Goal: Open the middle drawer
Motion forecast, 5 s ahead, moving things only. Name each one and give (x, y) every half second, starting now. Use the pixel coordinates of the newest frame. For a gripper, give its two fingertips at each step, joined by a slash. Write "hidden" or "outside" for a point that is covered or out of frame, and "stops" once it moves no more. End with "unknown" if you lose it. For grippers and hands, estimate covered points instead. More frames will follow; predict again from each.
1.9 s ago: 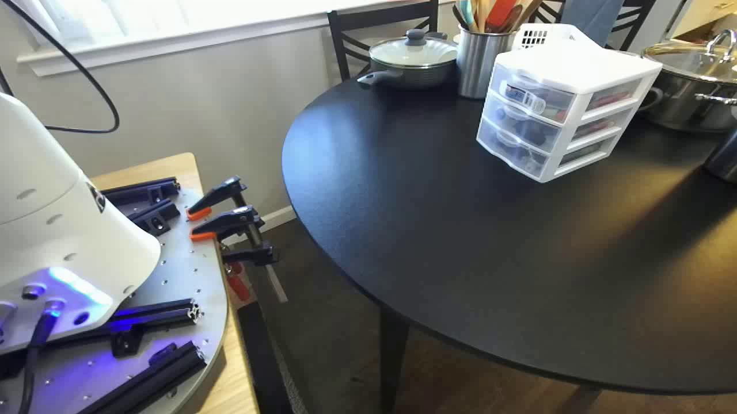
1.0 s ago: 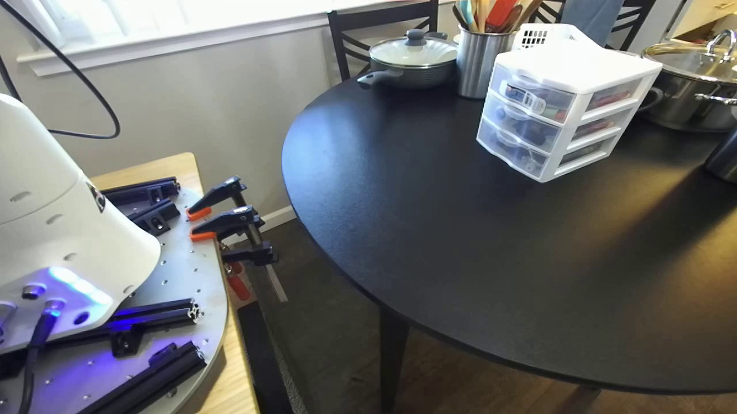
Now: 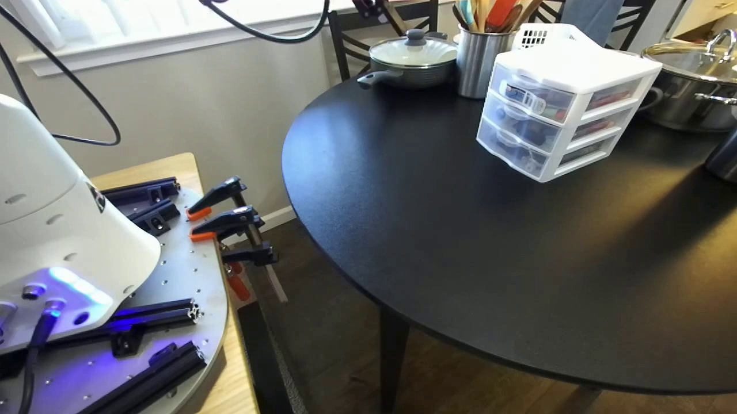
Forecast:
gripper: outside/(408, 33) outside/(441, 59) outside/(458, 56) outside/(465, 43) outside/(443, 37) (419, 30)/(411, 90) (420, 51)/(415, 104) (427, 56)/(424, 109) (430, 57)/(427, 111) (439, 70)/(434, 120) (459, 76)/(453, 125)

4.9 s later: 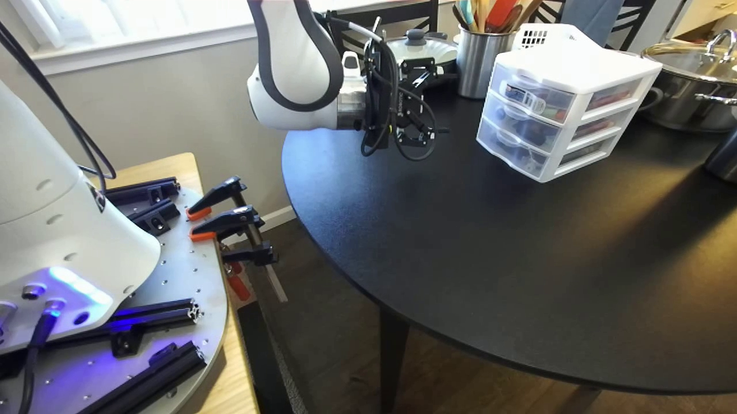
gripper: (454, 79)/(448, 128) (471, 76)/(467, 126) (490, 93)/(482, 140) (496, 80)/(490, 130) (506, 79)/(500, 129) (515, 81)/(509, 130) (513, 88)/(509, 131) (516, 99)/(513, 129) (519, 108)/(518, 116) (512, 107)/(511, 114) (496, 106)/(496, 113)

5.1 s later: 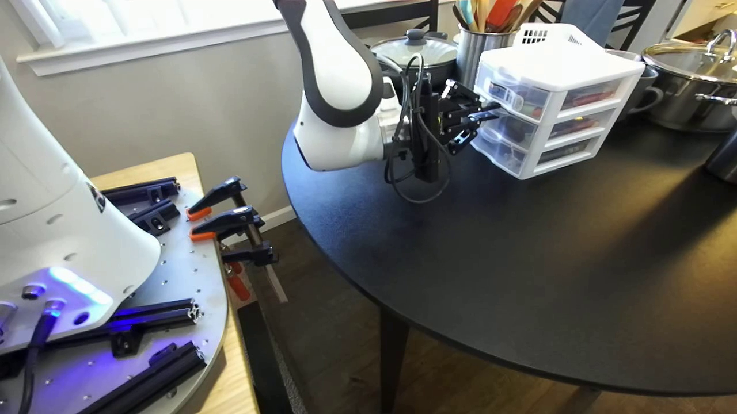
white plastic three-drawer organizer: (550, 106) (556, 107) (554, 109) (546, 113) (536, 114) (527, 113) (522, 112) (528, 110) (543, 109) (558, 108) (555, 108)
clear plastic drawer with tools: (545, 116) (550, 117) (548, 120) (540, 123) (531, 124) (521, 123) (516, 122) (522, 120) (537, 119) (553, 118) (549, 117)
gripper: (497, 107)/(496, 114) (503, 110)/(501, 117) (501, 114)/(499, 121) (490, 117)/(488, 124) (472, 114)/(471, 121) (464, 114)/(461, 121) (458, 111)/(456, 117) (468, 111)/(466, 118) (484, 110)/(483, 117) (509, 108)/(507, 115) (501, 105)/(500, 112)

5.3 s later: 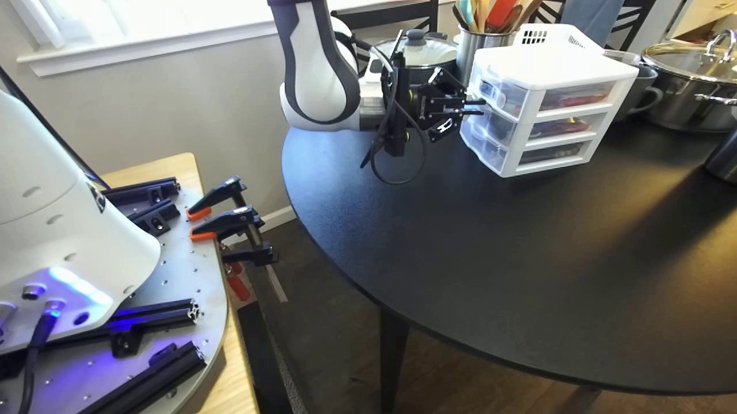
white plastic three-drawer organizer: (544, 108) (528, 106) (505, 99) (512, 101) (527, 103) (533, 103) stops
clear plastic drawer with tools: (538, 117) (523, 115) (499, 109) (507, 111) (522, 114) (527, 113) (525, 110) stops
gripper: (484, 103)/(483, 110) (469, 101)/(468, 108) (440, 96)/(439, 102) (451, 101)/(449, 107) (512, 121)/(510, 128) (513, 121)/(510, 128) (502, 107)/(498, 121) (468, 90)/(465, 105) (468, 95)/(468, 97) (476, 96)/(474, 110) (488, 106)/(487, 115)

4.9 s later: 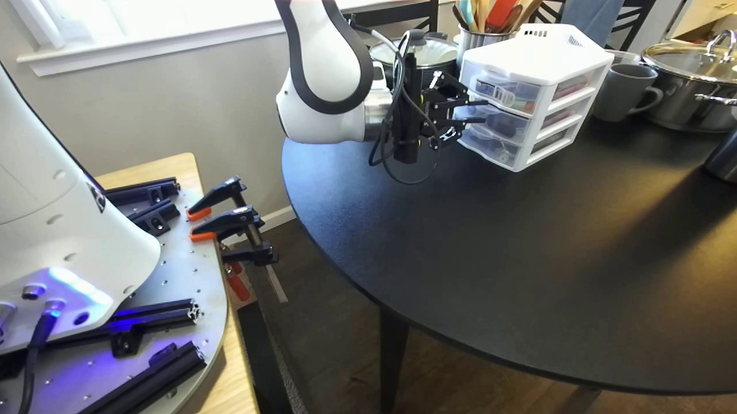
clear plastic drawer with tools: (524, 107) (524, 107) (520, 111) (511, 122) (501, 130) (491, 137) stops
gripper: (485, 103)/(483, 119) (489, 107)/(488, 113) (482, 112)/(481, 118) (470, 127)/(469, 132) (463, 132)/(462, 138) (454, 142)/(452, 149) (449, 149)/(448, 155) (451, 149)/(450, 152) (455, 137)/(452, 151) (463, 110)/(455, 152) (475, 75)/(464, 138)

